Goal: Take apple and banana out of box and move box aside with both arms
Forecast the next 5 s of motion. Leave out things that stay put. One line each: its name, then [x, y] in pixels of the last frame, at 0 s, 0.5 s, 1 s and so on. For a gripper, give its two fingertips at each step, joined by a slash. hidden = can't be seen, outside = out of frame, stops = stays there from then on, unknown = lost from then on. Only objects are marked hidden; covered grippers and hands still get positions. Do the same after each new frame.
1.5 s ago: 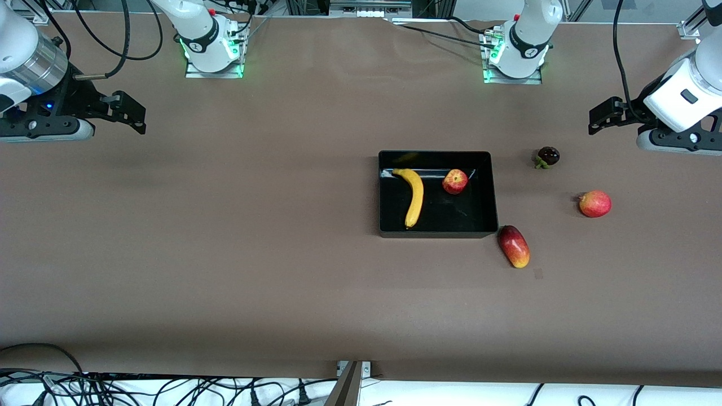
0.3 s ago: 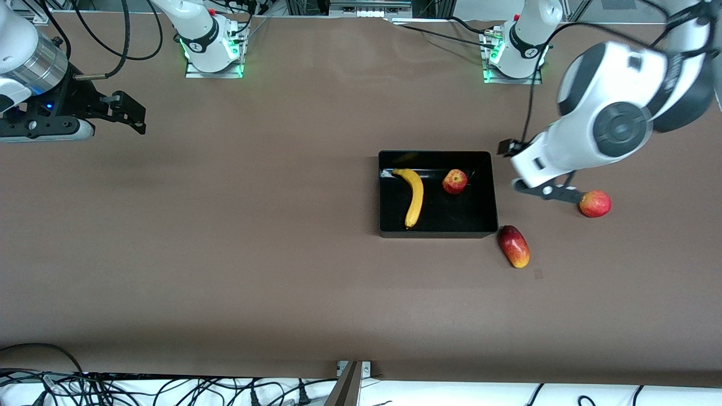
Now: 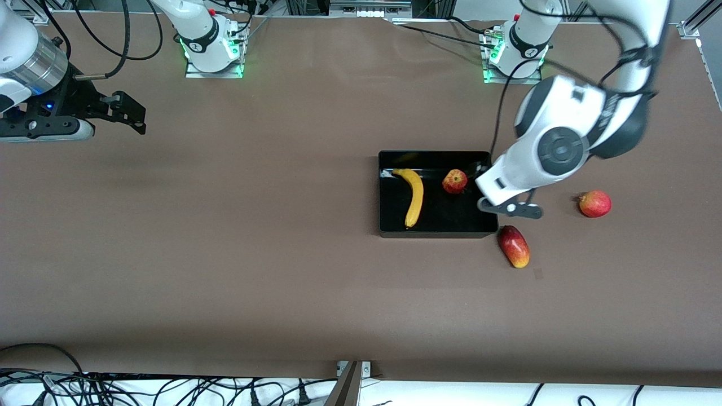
small red apple: [455, 182] hidden hidden hidden hidden [544, 182] [523, 185] stops
robot's left gripper: [478, 174]/[514, 180] [453, 182]/[484, 186] [442, 185]/[471, 189] [442, 187]/[462, 190] [457, 176]/[480, 179] [524, 188]/[546, 195] [508, 191]/[528, 198] [503, 190]/[525, 197] [516, 189]/[548, 199] [461, 179]/[494, 188] [403, 189]/[432, 191]

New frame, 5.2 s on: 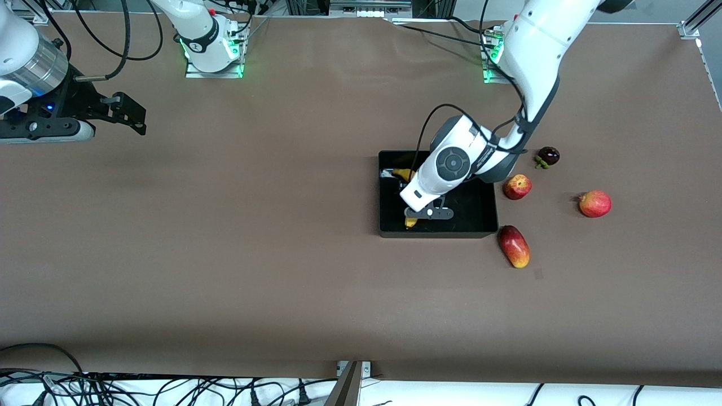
yellow banana: [413, 196] [411, 196] [411, 195] [434, 186] [506, 198] [554, 214] [554, 223] [548, 225] stops
robot's left gripper: [401, 192]/[429, 193] [404, 197]/[424, 198] [410, 195]/[420, 196] [430, 186]/[442, 186] [507, 197]/[519, 198] [558, 217]/[570, 219] [551, 227]/[561, 229] [548, 225]/[573, 233] [570, 199]/[607, 212] [598, 173]/[644, 186] [614, 148]/[662, 149]

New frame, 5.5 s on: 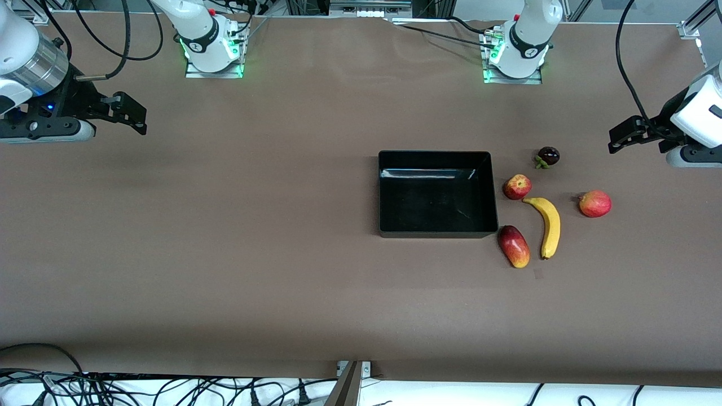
black box: [438, 194] [438, 194] [438, 194] [438, 194] [438, 194] [437, 194] [436, 195] [411, 214] [324, 226] [257, 212] [221, 202]
robot's left gripper: [611, 150]/[658, 149] [612, 150]/[659, 149] [612, 148]/[659, 148] [613, 143]/[659, 142] [613, 141]/[659, 140] [606, 142]/[651, 141] [602, 143]/[647, 143] [600, 139]/[644, 138] [598, 140]/[641, 139] stops
robot's right gripper: [97, 133]/[143, 131] [97, 133]/[143, 131] [139, 148]/[182, 142] [200, 163]/[238, 153] [328, 167]/[361, 165] [365, 173]/[395, 171] [368, 184]/[378, 183] [351, 201]/[352, 201] [260, 210]/[262, 210] [192, 201]/[193, 201] [166, 188]/[168, 188]

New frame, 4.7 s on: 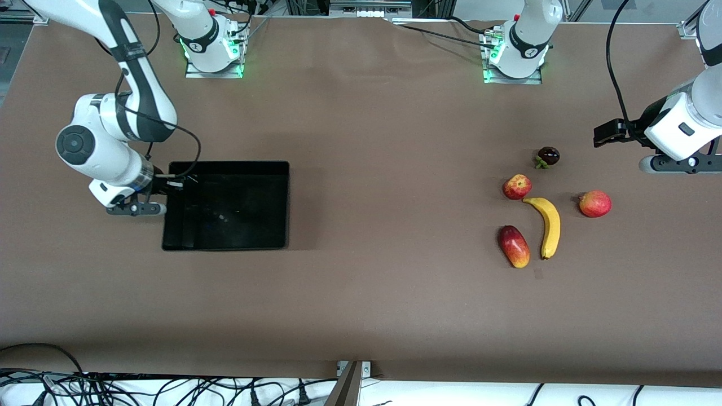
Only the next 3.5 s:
black box: [227, 205] [217, 199] stops
robot's right gripper: [174, 194]/[175, 194] [164, 186]/[165, 186] [163, 185]/[165, 185] [160, 185]/[168, 185] [116, 187]/[152, 183] [77, 173]/[121, 167] [80, 136]/[124, 131] [79, 133]/[124, 128]

